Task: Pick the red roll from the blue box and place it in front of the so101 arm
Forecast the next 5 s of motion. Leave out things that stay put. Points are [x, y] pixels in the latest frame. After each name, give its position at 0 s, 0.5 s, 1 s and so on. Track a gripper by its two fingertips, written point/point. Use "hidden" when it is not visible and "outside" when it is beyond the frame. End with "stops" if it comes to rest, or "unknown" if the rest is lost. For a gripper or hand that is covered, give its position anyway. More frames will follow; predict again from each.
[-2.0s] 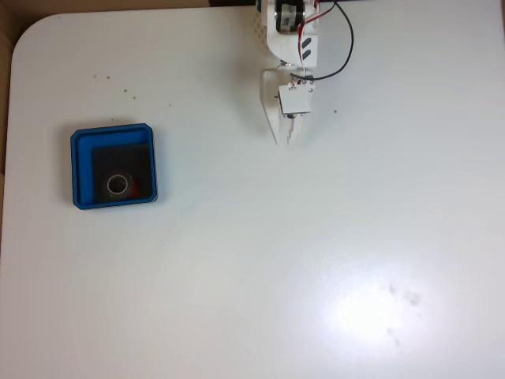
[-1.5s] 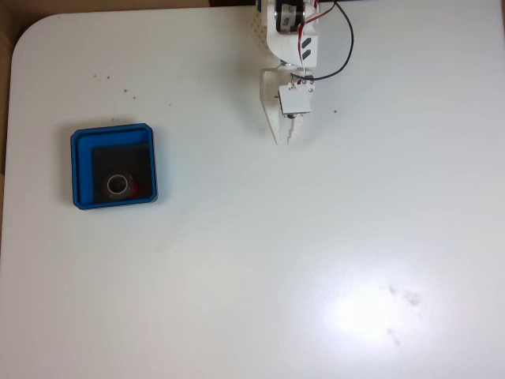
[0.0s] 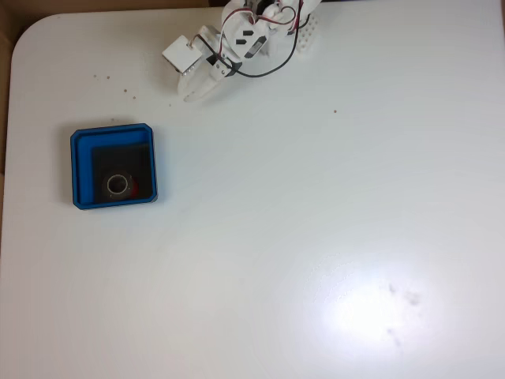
gripper: [176, 94]/[176, 94] [174, 92]/[174, 92] [153, 103]/[153, 103] [106, 138]/[106, 138] [96, 158]/[96, 158] [96, 163]/[96, 170] [106, 170]/[108, 182] [107, 170]/[110, 187] [91, 168]/[93, 185] [95, 168]/[96, 185] [103, 167]/[104, 184]

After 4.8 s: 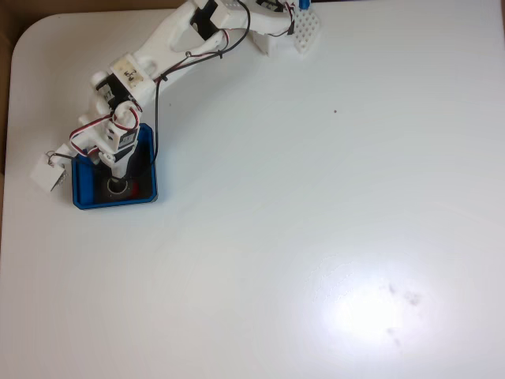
red tape roll: [120, 185] [125, 182] [127, 181] [129, 180] [133, 174] [138, 167] [143, 159] [246, 130] [287, 144] [288, 144] [295, 139]
gripper: [100, 167]/[102, 184] [108, 168]/[109, 184] [108, 168]/[109, 184] [111, 168]/[113, 184] [112, 167]/[112, 172] [111, 167]/[111, 167] [77, 151]/[78, 152] [219, 139]/[219, 139] [272, 156]/[272, 156] [274, 153]/[275, 153] [286, 152]/[287, 152]

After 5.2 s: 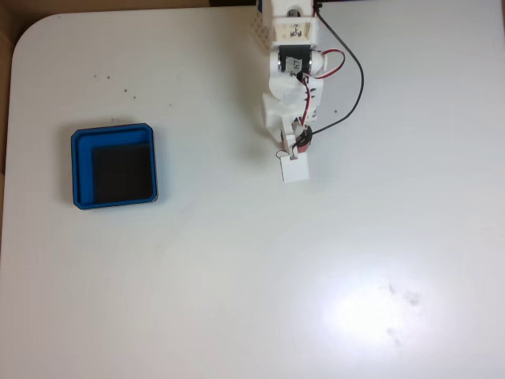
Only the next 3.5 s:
gripper: [284, 150]/[285, 150] [282, 147]/[283, 147] [282, 147]/[283, 147] [282, 149]/[289, 152] [277, 135]/[284, 137] [277, 148]/[284, 148] [286, 148]/[294, 148] [286, 147]/[286, 147]

